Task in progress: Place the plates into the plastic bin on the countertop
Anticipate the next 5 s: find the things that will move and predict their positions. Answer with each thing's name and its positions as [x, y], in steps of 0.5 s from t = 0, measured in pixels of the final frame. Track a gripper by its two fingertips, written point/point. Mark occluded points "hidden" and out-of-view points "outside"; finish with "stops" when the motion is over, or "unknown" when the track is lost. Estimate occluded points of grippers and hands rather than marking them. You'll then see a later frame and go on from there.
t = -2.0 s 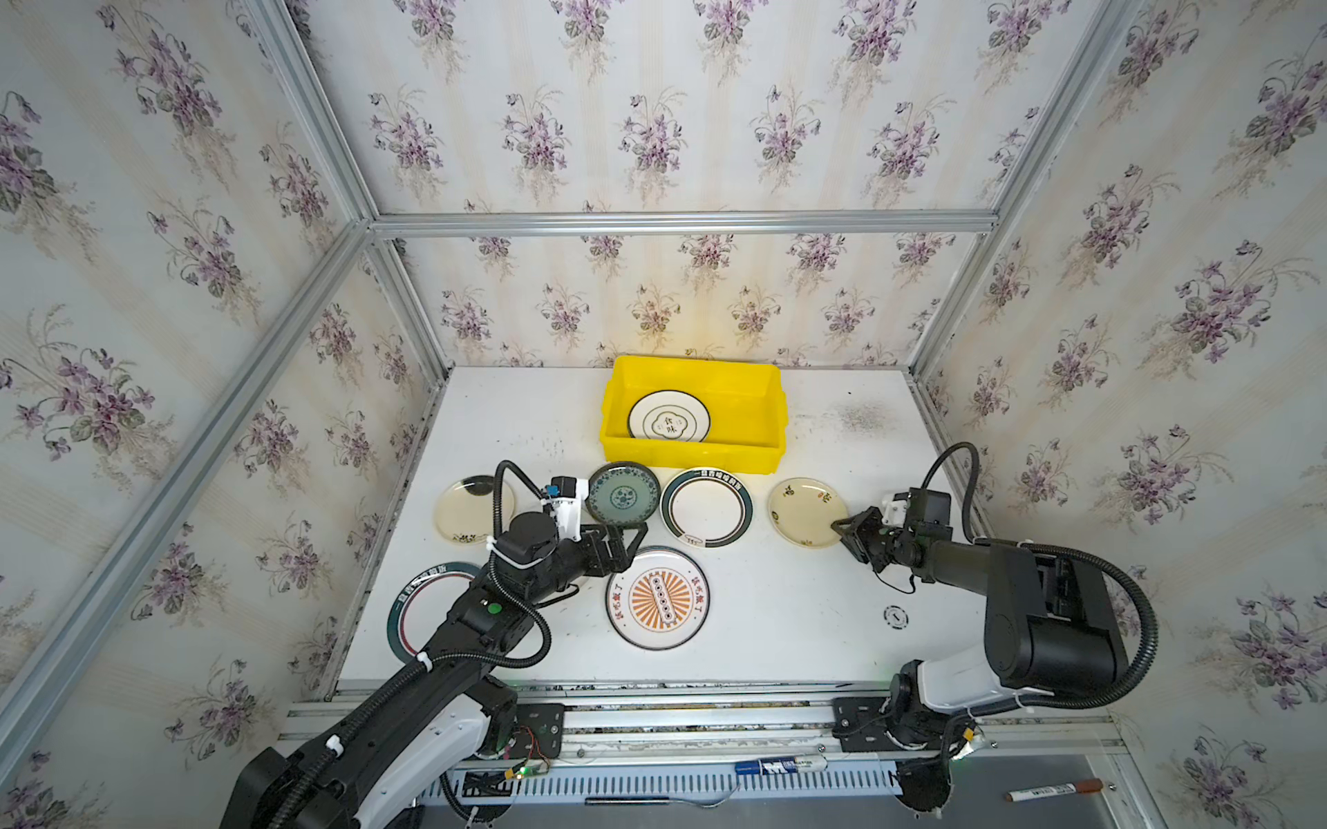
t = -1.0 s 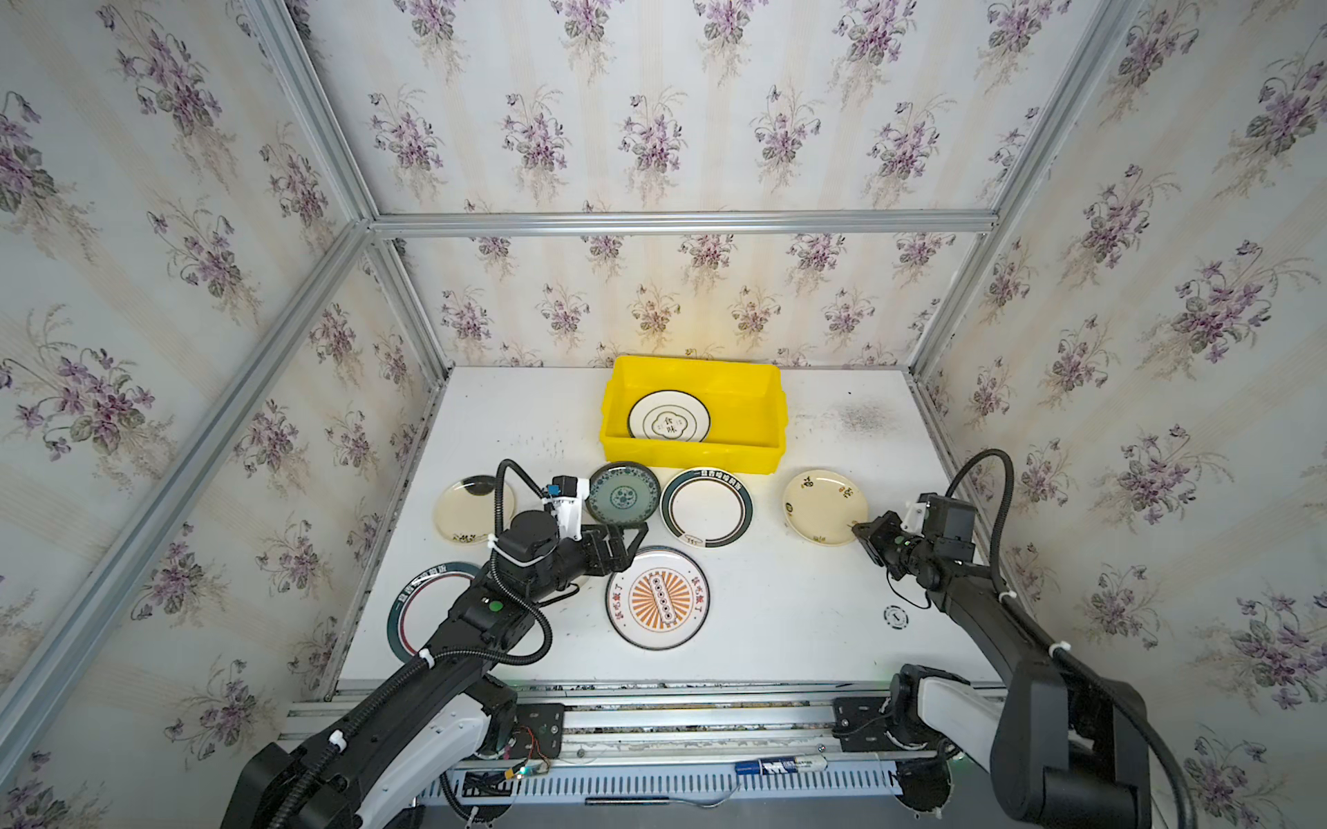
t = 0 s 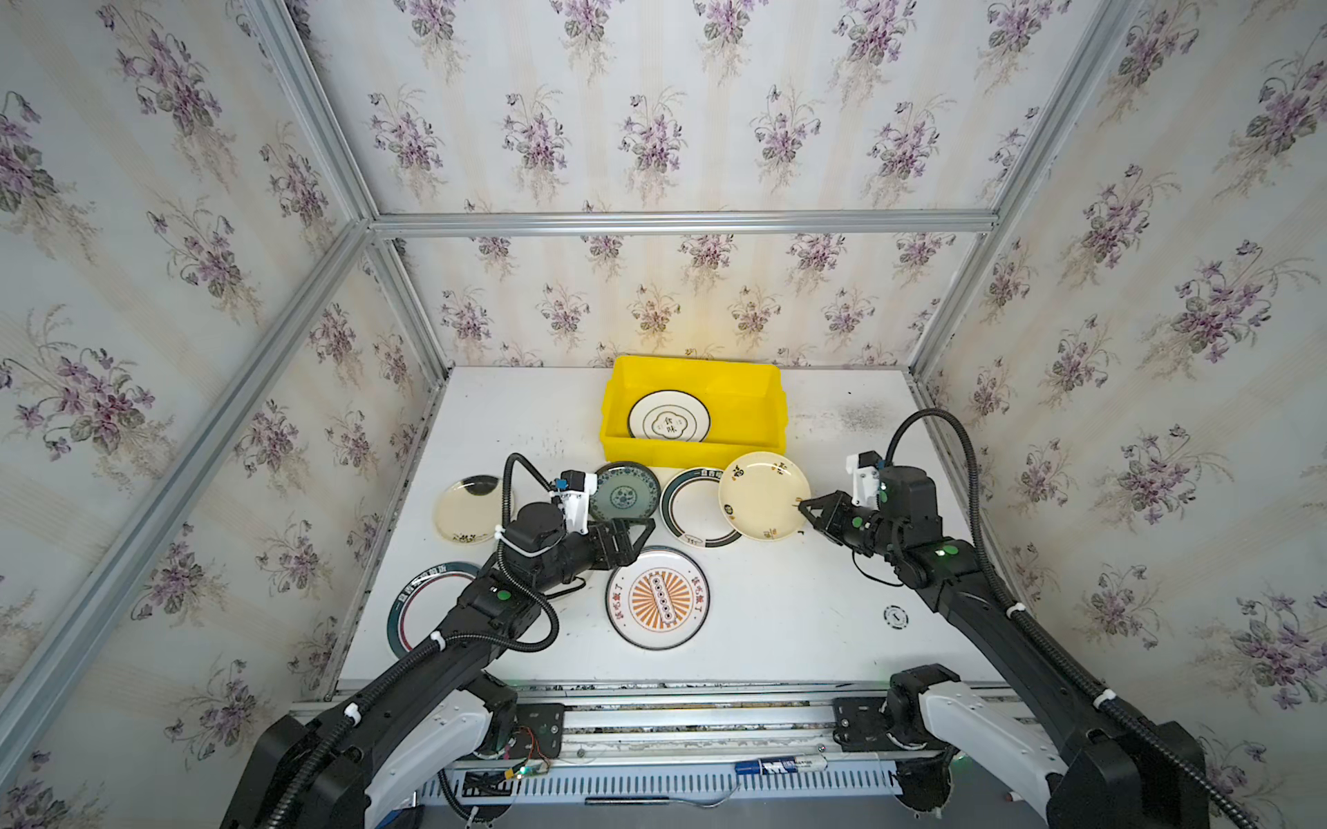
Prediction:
small cream floral plate: [763, 495] [732, 516] [716, 522] [711, 526] [713, 525] [710, 509] [696, 455] [658, 398] [656, 400] [657, 406] [660, 412]
robot's left gripper: [618, 526]/[653, 524] [641, 525]/[668, 522] [663, 525]/[677, 523] [676, 526]/[678, 525] [681, 528]/[683, 527] [681, 518]/[683, 517] [661, 462]/[664, 461] [623, 395]/[626, 394] [630, 395]/[633, 395] stops
robot's right gripper: [800, 505]/[802, 508] [767, 526]/[770, 528] [750, 530]/[752, 532] [744, 536]/[747, 537] [733, 539]/[748, 546] [732, 537]/[759, 548] [743, 538]/[771, 550] [752, 545]/[781, 556] stops

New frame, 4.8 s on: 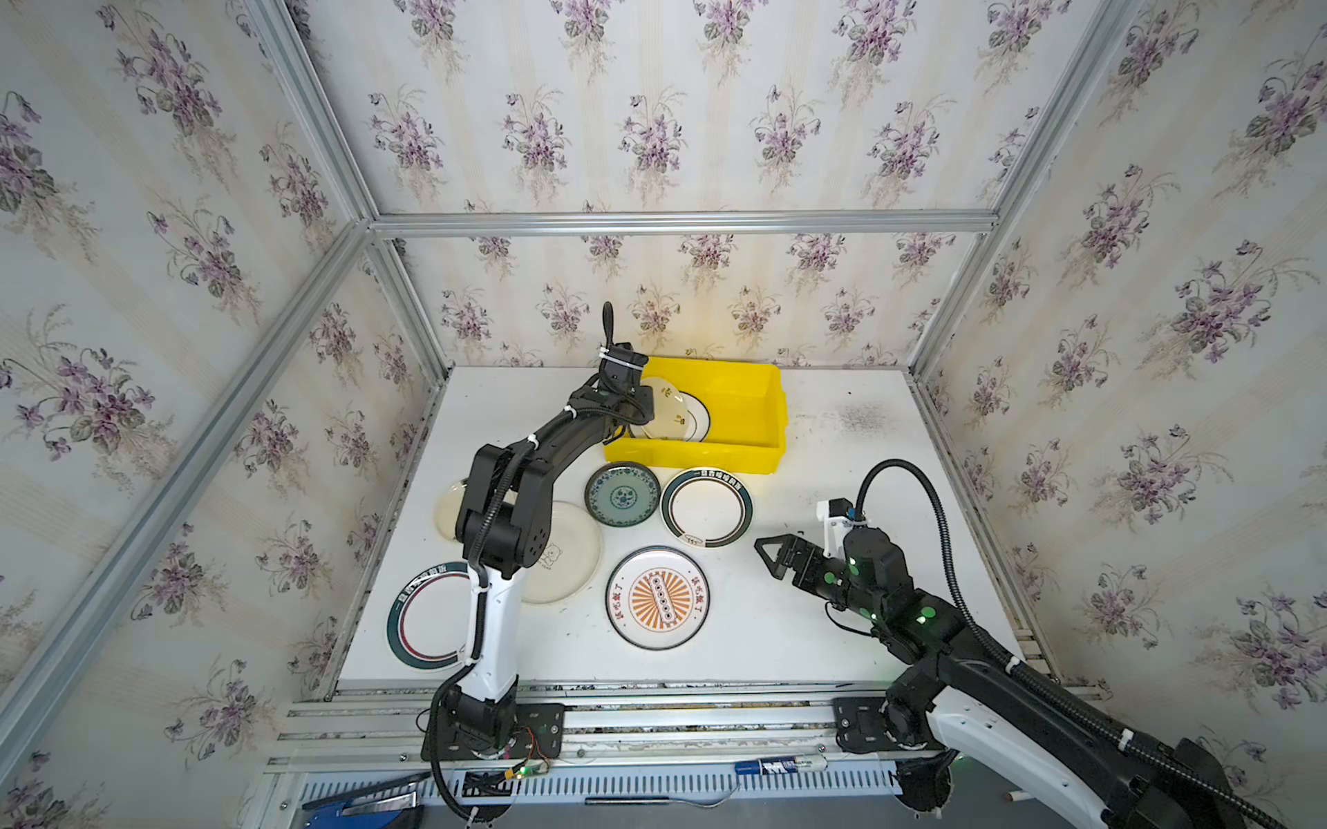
robot's left gripper: [634, 401]/[639, 401] [625, 396]/[652, 395] [622, 376]/[669, 375] [583, 418]/[634, 413] [539, 496]/[592, 485] [559, 533]/[606, 523] [558, 543]/[604, 534] stops
robot's right gripper: [756, 543]/[789, 558] [758, 545]/[791, 560] [764, 552]/[798, 564] [758, 557]/[793, 564] [733, 585]/[769, 588] [709, 588]/[736, 595] [696, 589]/[712, 595] [696, 584]/[714, 590] [692, 590]/[712, 595] [694, 593]/[704, 595] [692, 590]/[694, 590]

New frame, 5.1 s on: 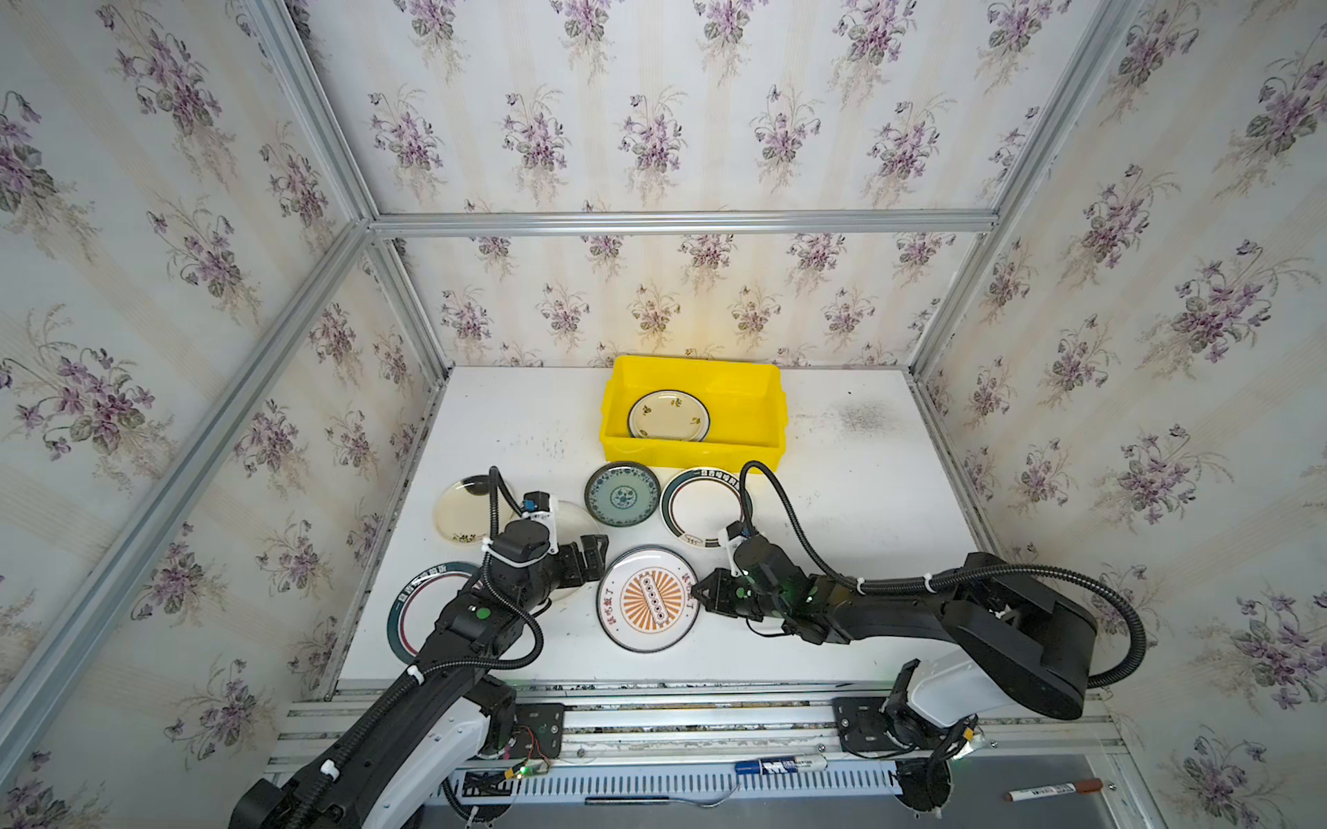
orange sunburst plate: [649, 599] [660, 588] [676, 566] [677, 557] [679, 549] [682, 544] [678, 498] [682, 414] [665, 391] [654, 405] [661, 404]
robot's left gripper: [559, 546]/[606, 540] [560, 548]/[608, 543] [574, 546]/[617, 542] [608, 542]/[636, 537] [631, 541]/[643, 538] [644, 536]/[646, 535] [638, 483]/[640, 482] [646, 398]/[649, 397] [632, 374]/[635, 373] [629, 390]/[632, 389] [635, 387]/[643, 386]
robot's right gripper: [692, 590]/[696, 591] [702, 584]/[706, 585] [729, 558]/[732, 559] [726, 553]/[729, 554] [724, 546]/[727, 547] [715, 545]/[734, 552] [720, 526]/[753, 534] [743, 518]/[787, 526] stops

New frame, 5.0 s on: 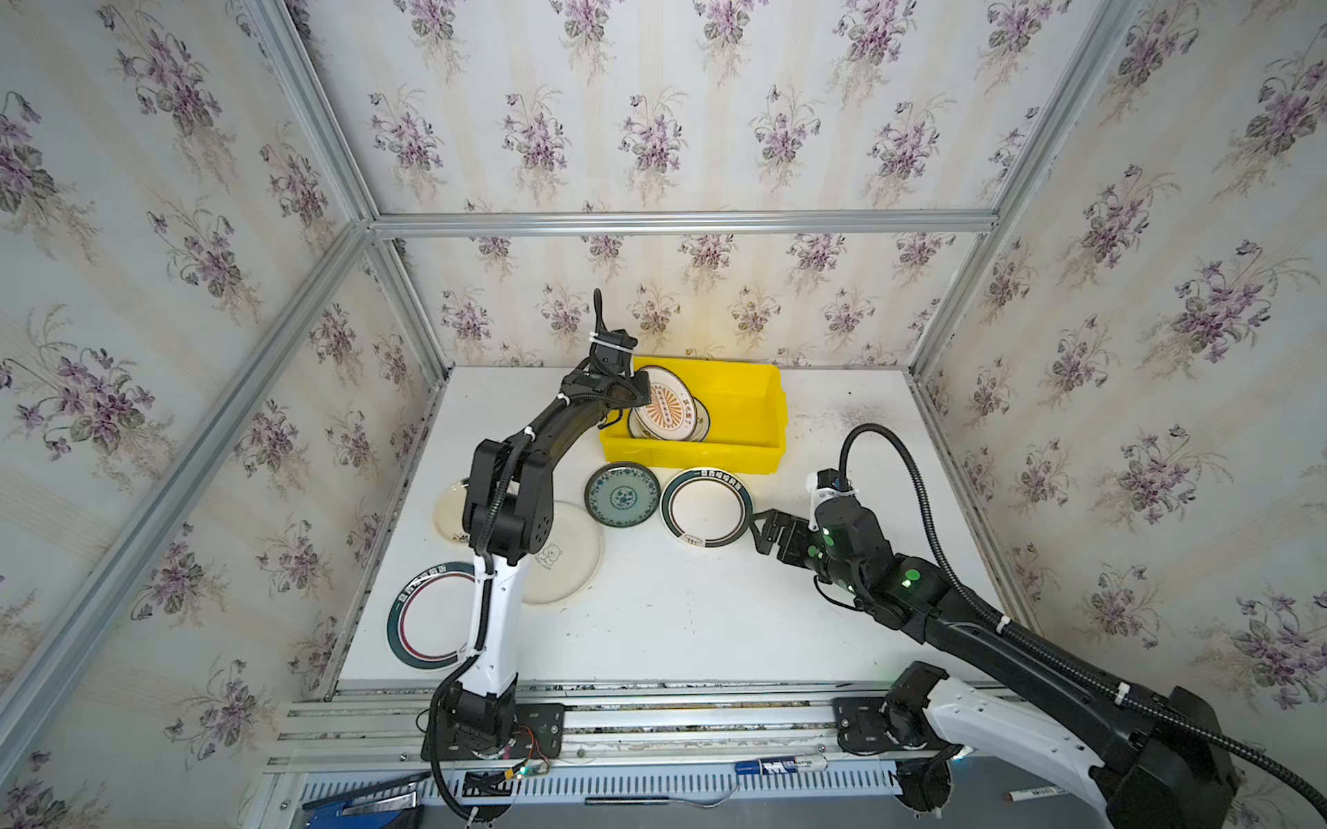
robot's left gripper: [634, 389]/[643, 388] [624, 390]/[645, 388] [613, 374]/[657, 371] [596, 395]/[644, 390] [570, 457]/[618, 449] [571, 486]/[615, 478] [583, 497]/[623, 487] [585, 497]/[625, 486] [589, 499]/[629, 489] [600, 505]/[638, 496] [631, 500]/[668, 494]
robot's right gripper: [751, 517]/[795, 530] [746, 516]/[790, 529] [745, 517]/[788, 530] [740, 529]/[778, 543] [743, 529]/[781, 542] [738, 542]/[770, 555] [735, 526]/[758, 539] [728, 524]/[733, 528] [743, 529]/[745, 531] [755, 511]/[757, 513] [765, 522]/[767, 523]

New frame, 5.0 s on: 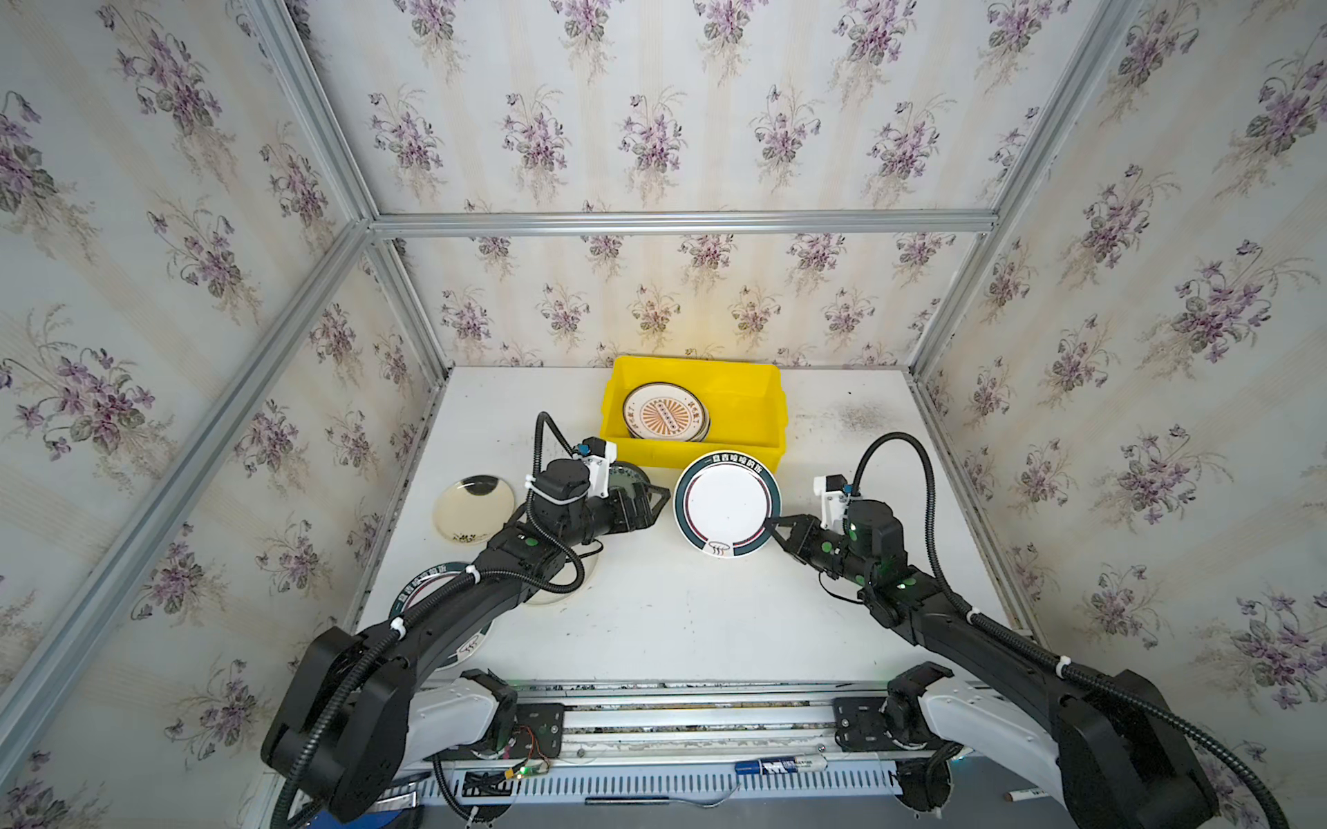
white plate with dark green rim: [726, 504] [721, 510] [721, 510] [724, 514] [718, 504] [710, 491] [685, 443] [662, 411] stops
robot's left gripper: [631, 500]/[669, 494] [667, 501]/[688, 498] [684, 499]/[687, 498] [686, 500]/[688, 500] [682, 494]/[685, 494] [679, 481]/[681, 481] [647, 431]/[650, 430] [625, 402]/[627, 401] [632, 393]/[634, 392] stops
robot's right gripper: [765, 522]/[767, 523] [761, 526]/[763, 527] [760, 528]/[762, 529] [754, 523]/[770, 535] [758, 525]/[784, 539] [766, 528]/[795, 538] [762, 532]/[790, 538] [762, 535]/[791, 539] [774, 525]/[803, 524] stops

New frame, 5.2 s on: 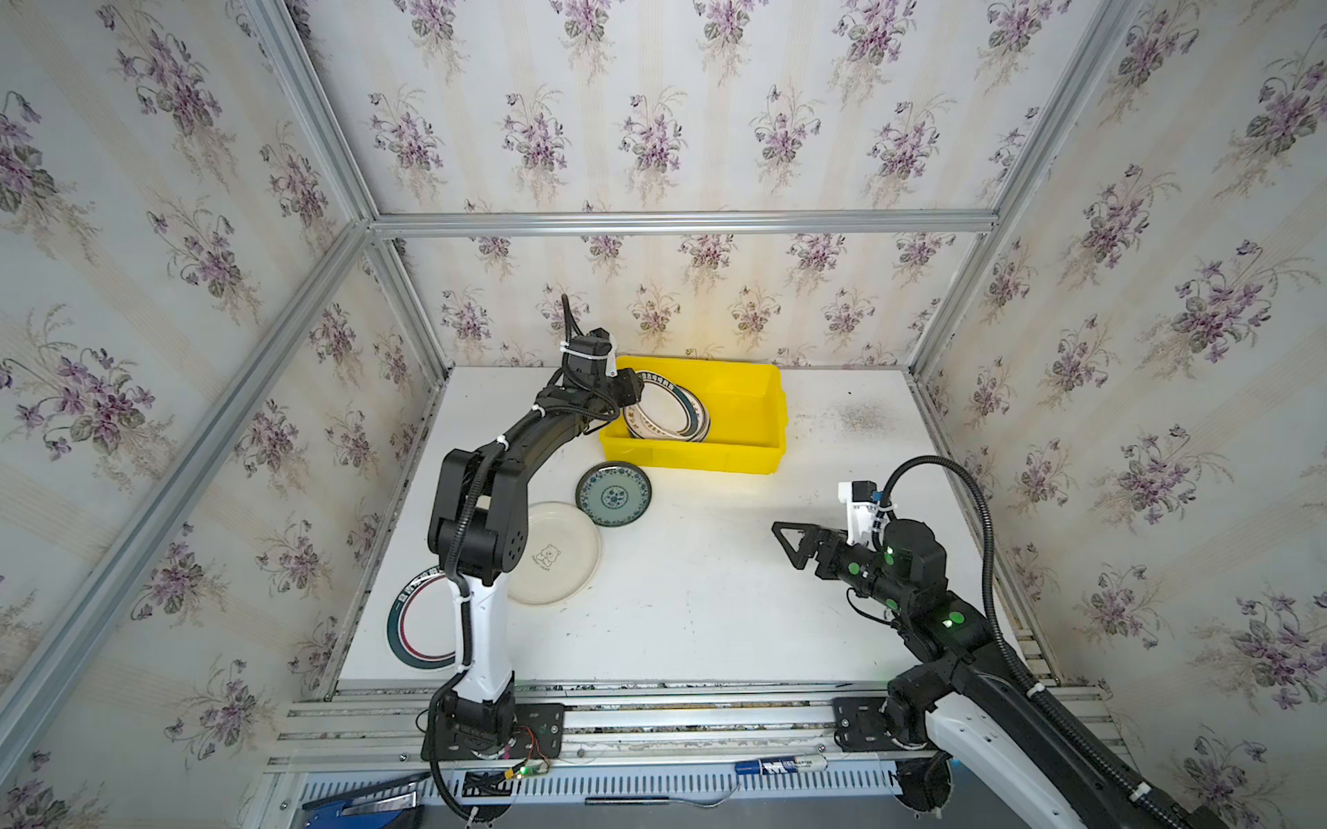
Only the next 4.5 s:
robot's left gripper: [629, 386]/[643, 382] [615, 378]/[639, 373] [589, 409]/[618, 403] [552, 474]/[592, 465] [544, 507]/[590, 495] [527, 550]/[574, 532] [495, 582]/[539, 550] [494, 595]/[536, 561] [506, 593]/[538, 566] [513, 591]/[542, 567]
robot's right gripper: [773, 526]/[804, 530] [774, 528]/[806, 534] [773, 532]/[808, 542] [741, 543]/[783, 545] [746, 553]/[791, 551] [710, 558]/[748, 556] [677, 551]/[711, 550] [690, 548]/[724, 546] [711, 549]/[748, 547] [717, 549]/[754, 549]

